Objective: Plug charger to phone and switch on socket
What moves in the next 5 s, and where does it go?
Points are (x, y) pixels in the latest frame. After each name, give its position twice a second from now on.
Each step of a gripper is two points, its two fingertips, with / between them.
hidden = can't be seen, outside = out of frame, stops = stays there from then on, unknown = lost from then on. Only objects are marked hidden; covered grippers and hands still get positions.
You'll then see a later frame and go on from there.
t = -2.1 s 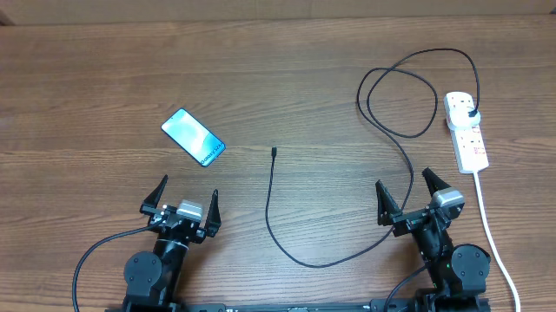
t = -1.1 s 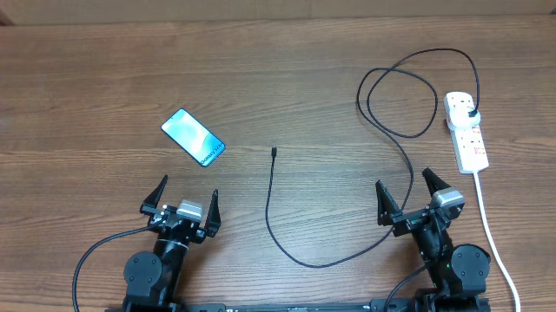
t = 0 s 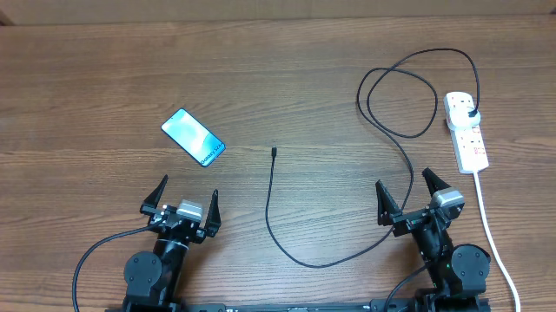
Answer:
robot's left gripper: (168, 177)/(214, 191) (168, 177)/(214, 191) (164, 177)/(210, 190) (163, 177)/(210, 189) (163, 179)/(210, 188) (163, 180)/(210, 187) (163, 179)/(210, 187) (159, 163)/(208, 171) (174, 135)/(220, 147) (189, 151)/(232, 161) (197, 165)/(237, 173)

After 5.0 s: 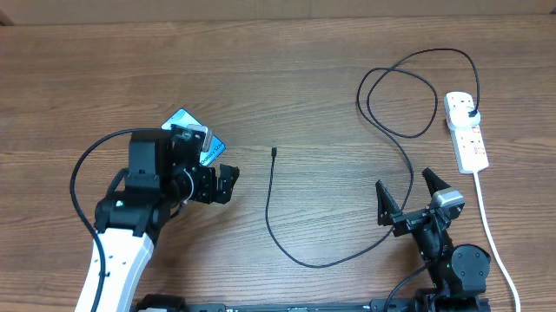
robot's left gripper: (197, 165)/(237, 173) (197, 160)/(237, 164) (187, 141)/(229, 135) (182, 143)/(222, 126) (186, 148)/(224, 129) (186, 147)/(224, 129) (174, 153)/(211, 130) (170, 157)/(205, 131) (176, 168)/(208, 141) (178, 139)/(207, 109) (173, 144)/(199, 112)

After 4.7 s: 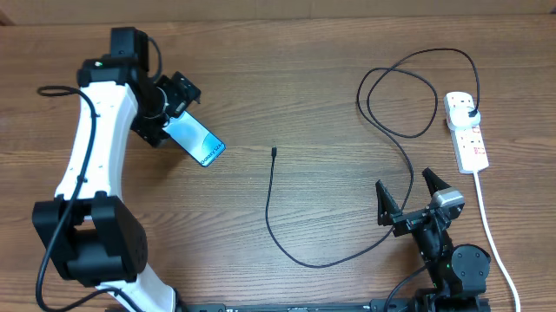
blue-screen smartphone: (193, 137) (193, 137) (193, 137) (193, 137) (193, 137) (193, 137) (193, 137) (193, 137) (199, 136) (207, 136) (213, 136)
robot's left gripper: (169, 135)/(196, 101) (177, 148)/(203, 118) (179, 154)/(205, 125) (180, 150)/(207, 122) (183, 148)/(209, 121) (184, 151)/(211, 124) (185, 154)/(212, 128) (185, 157)/(212, 130) (189, 156)/(214, 134) (204, 157)/(237, 145) (211, 162)/(246, 156)

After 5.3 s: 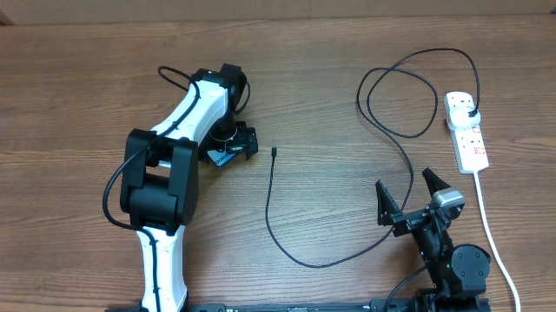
blue-screen smartphone: (212, 136) (208, 136) (197, 136) (195, 138) (191, 141) (191, 143) (201, 144) (212, 145) (220, 146) stops
robot's left gripper: (209, 162)/(247, 156) (194, 157)/(225, 137) (185, 153)/(214, 129) (182, 153)/(207, 126) (178, 154)/(199, 130) (179, 154)/(201, 132) (183, 145)/(215, 133) (206, 135)/(241, 138) (208, 139)/(243, 148) (207, 140)/(239, 153) (207, 139)/(239, 152)

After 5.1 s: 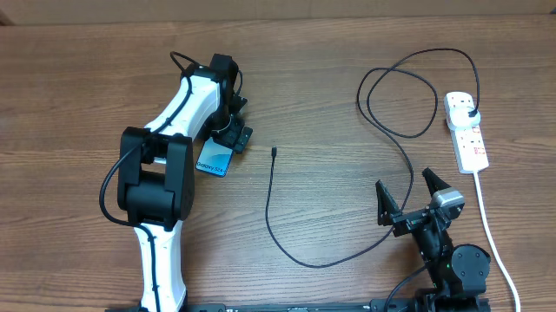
blue-screen smartphone: (220, 146) (220, 146) (218, 145) (216, 143) (215, 144) (213, 144) (213, 144) (212, 144) (214, 144) (215, 131) (223, 126)
robot's left gripper: (206, 139)/(239, 152) (202, 141)/(236, 149) (197, 144)/(234, 143) (196, 145)/(231, 145) (196, 143)/(230, 150) (197, 142)/(228, 147) (198, 142)/(228, 146) (198, 142)/(228, 145) (202, 144)/(230, 146) (202, 125)/(231, 127) (212, 128)/(240, 123)

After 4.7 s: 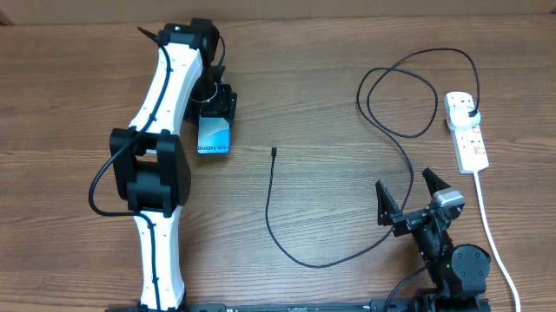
blue-screen smartphone: (215, 124) (228, 127) (237, 128) (240, 128) (245, 126) (254, 122) (261, 121) (265, 122) stops
robot's left gripper: (202, 123)/(231, 123) (219, 129)/(246, 121) (227, 132)/(253, 120) (227, 132)/(254, 120) (239, 133)/(263, 115) (249, 133)/(269, 110) (258, 136)/(276, 110) (261, 137)/(278, 109) stops

